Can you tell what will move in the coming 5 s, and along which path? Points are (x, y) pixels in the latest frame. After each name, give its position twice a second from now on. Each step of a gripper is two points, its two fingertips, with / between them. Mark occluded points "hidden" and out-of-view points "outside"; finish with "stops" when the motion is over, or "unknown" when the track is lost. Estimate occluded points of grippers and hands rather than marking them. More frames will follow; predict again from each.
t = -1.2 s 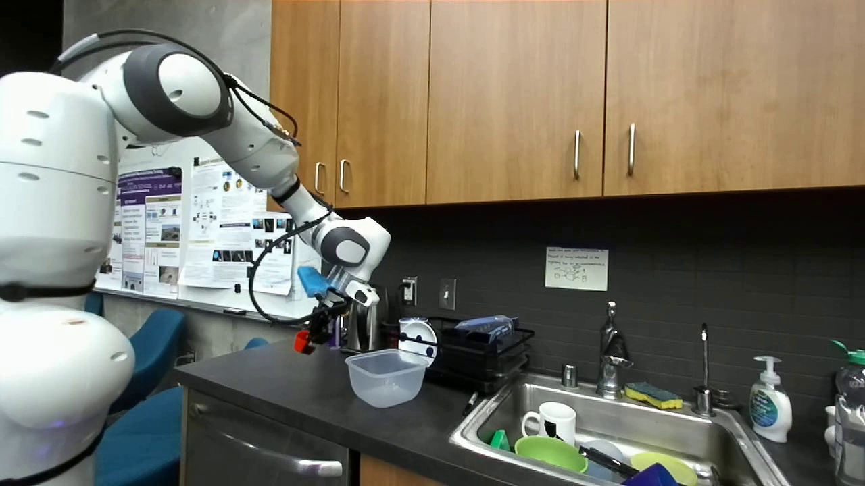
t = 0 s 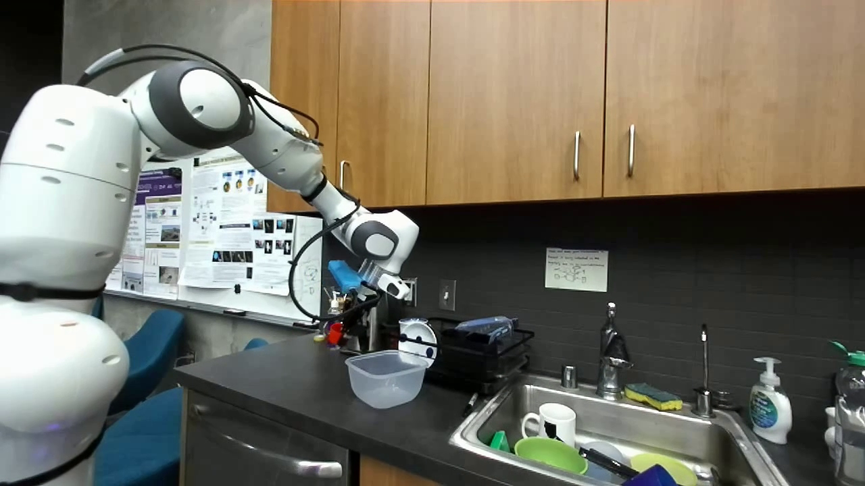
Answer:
small red object: (335, 333) (352, 327) (370, 318) (380, 314) (381, 313) (381, 313) (381, 314) (382, 319) (384, 344) (386, 369) (384, 379)
gripper: (340, 345)/(340, 344) (355, 339)/(355, 337) (374, 329)/(374, 328) (385, 325)/(384, 323) (385, 325)/(384, 323) (385, 324)/(384, 323) (385, 325)/(384, 323) (385, 326)/(384, 325) (385, 327)/(384, 325) (391, 329)/(387, 323) (394, 330)/(388, 321)

